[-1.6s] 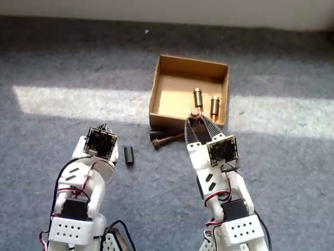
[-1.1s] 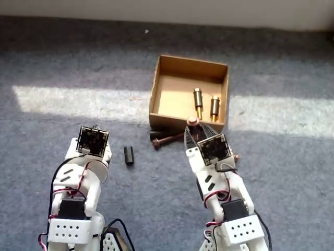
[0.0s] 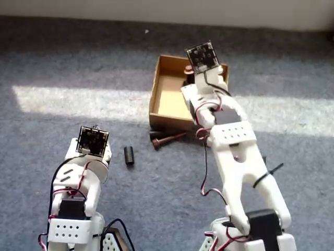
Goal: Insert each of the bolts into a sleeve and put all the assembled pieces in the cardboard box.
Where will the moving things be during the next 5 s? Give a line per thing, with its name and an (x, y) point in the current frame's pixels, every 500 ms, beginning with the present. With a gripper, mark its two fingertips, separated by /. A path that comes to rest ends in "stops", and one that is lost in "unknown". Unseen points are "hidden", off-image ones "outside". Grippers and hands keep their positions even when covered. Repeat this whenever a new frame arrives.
bolt in black sleeve: (190, 80) (191, 93) (193, 101) (194, 101) (196, 101) (196, 101) (196, 101) (196, 101) hidden (196, 101) (196, 101)
black sleeve: (129, 156) (129, 156) (129, 156) (129, 156) (129, 156) hidden hidden hidden (183, 115) (198, 125) (226, 131)
left gripper: (95, 126)/(98, 127) (95, 126)/(98, 127) (89, 128)/(92, 128) (75, 132)/(78, 132) (61, 136)/(64, 136) (59, 135)/(63, 135) (59, 135)/(63, 135) (59, 135)/(63, 135) (59, 135)/(63, 135) (61, 134)/(64, 134) (71, 127)/(75, 127)
right gripper: (185, 82)/(197, 79) (186, 91)/(197, 88) (180, 102)/(191, 98) (163, 116)/(176, 110) (146, 131)/(160, 121) (123, 155)/(138, 147) (124, 158)/(135, 153) (131, 140)/(140, 135) (162, 125)/(173, 122) (192, 129)/(204, 127) (219, 132)/(232, 134)

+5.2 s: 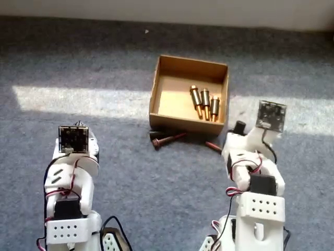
black sleeve: (238, 131) (274, 129) (289, 129) (295, 130) (300, 128) (302, 128) (302, 128) (302, 128) (302, 128) (301, 128) (292, 126)
left gripper: (78, 122)/(81, 122) (126, 121)/(130, 123) (166, 127)/(169, 130) (193, 131)/(197, 136) (213, 140)/(215, 150) (223, 147)/(224, 159) (227, 149)/(227, 161) (229, 151)/(228, 158) (218, 145)/(217, 151) (202, 132)/(202, 139) (200, 117)/(201, 123)
right gripper: (230, 131)/(244, 134) (265, 126)/(280, 134) (280, 124)/(295, 134) (286, 124)/(301, 135) (291, 122)/(307, 134) (293, 121)/(309, 133) (292, 121)/(308, 133) (292, 121)/(308, 133) (292, 121)/(308, 133) (292, 121)/(308, 133) (283, 120)/(299, 131)

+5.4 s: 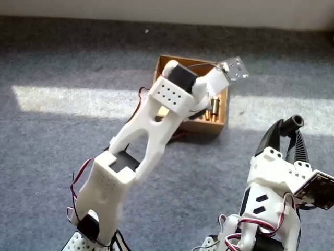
black sleeve: (291, 125) (290, 136) (257, 137) (224, 138) (183, 139) (147, 141) (142, 144) (142, 145) (143, 145) (145, 144) (153, 145)
copper bolt: hidden hidden hidden (113, 117) (121, 118) (131, 119) (132, 113) (130, 112) (136, 119) (142, 130) (153, 143)
left gripper: (191, 104)/(195, 109) (177, 86)/(183, 91) (145, 95)/(155, 100) (112, 104)/(126, 110) (114, 107)/(128, 111) (124, 107)/(137, 109) (123, 101)/(137, 102) (119, 100)/(133, 100) (126, 107)/(139, 108) (133, 119)/(151, 123) (128, 131)/(153, 137)
right gripper: (282, 119)/(298, 131) (280, 130)/(297, 141) (248, 134)/(264, 140) (215, 138)/(231, 138) (175, 141)/(190, 136) (140, 147)/(153, 135) (135, 151)/(148, 136) (134, 149)/(148, 138) (136, 151)/(149, 138) (140, 150)/(151, 136) (148, 150)/(160, 138)

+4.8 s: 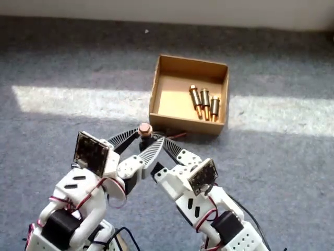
black sleeve: (147, 143) (161, 148) (174, 154) (169, 130) (163, 107) hidden hidden hidden hidden hidden (161, 89)
copper bolt: (147, 140) (161, 148) (175, 156) (169, 133) (164, 111) hidden hidden hidden hidden hidden (159, 94)
left gripper: (139, 130)/(164, 138) (111, 133)/(136, 136) (83, 135)/(109, 135) (80, 137)/(106, 136) (76, 138)/(102, 136) stops
right gripper: (143, 148)/(155, 135) (156, 154)/(168, 142) (169, 159)/(181, 150) (171, 131)/(185, 123) (173, 102)/(189, 96) (170, 100)/(186, 95) (163, 115)/(177, 110) (156, 131)/(169, 125) (152, 134)/(165, 127) (150, 133)/(163, 125) (150, 138)/(160, 130)

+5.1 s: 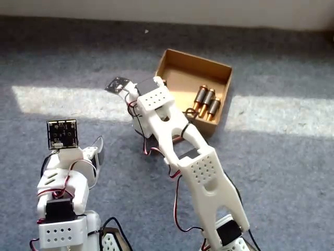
copper bolt: (171, 144) (173, 146) (173, 146) (173, 146) (165, 144) (156, 142) (149, 140) (147, 140) (147, 140) (146, 140) (140, 139)
left gripper: (75, 138)/(101, 136) (76, 134)/(104, 131) (110, 138)/(134, 142) (145, 142)/(164, 153) (145, 139)/(161, 152) (137, 136)/(149, 148) (131, 127)/(140, 139) (126, 109)/(138, 123) (130, 130)/(147, 130) (132, 139)/(140, 132) (130, 133)/(138, 129)
right gripper: (151, 137)/(159, 129) (158, 120)/(165, 113) (190, 134)/(199, 130) (222, 148)/(232, 147) (228, 152)/(239, 151) (227, 153)/(238, 151) (227, 153)/(238, 152) (227, 153)/(238, 152) (227, 153)/(238, 152) (227, 153)/(238, 152) (226, 156)/(237, 155)

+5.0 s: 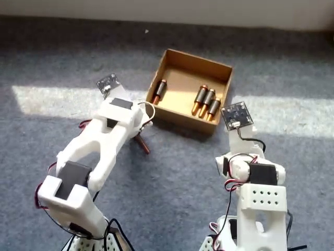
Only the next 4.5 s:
black sleeve: hidden (199, 147) (168, 143) (167, 143) (165, 144) (166, 145) (168, 147) (171, 147) (193, 127) (198, 98)
copper bolt: (140, 139) (132, 105) (135, 99) (143, 110) (152, 121) (156, 124) (159, 129) (168, 144) (194, 129) (200, 102)
left gripper: (130, 133)/(138, 129) (120, 92)/(129, 87) (121, 89)/(134, 84) (129, 100)/(143, 96) (138, 110)/(153, 108) (143, 114)/(157, 112) (147, 120)/(161, 119) (146, 140)/(165, 142) (129, 151)/(149, 157) (92, 142)/(96, 143)
right gripper: (226, 156)/(237, 155) (190, 148)/(205, 143) (160, 143)/(173, 133) (158, 143)/(171, 134) (156, 144)/(169, 134) (157, 147)/(170, 135) (158, 151)/(171, 135) (163, 152)/(173, 135) (183, 124)/(198, 118) (192, 98)/(204, 94)

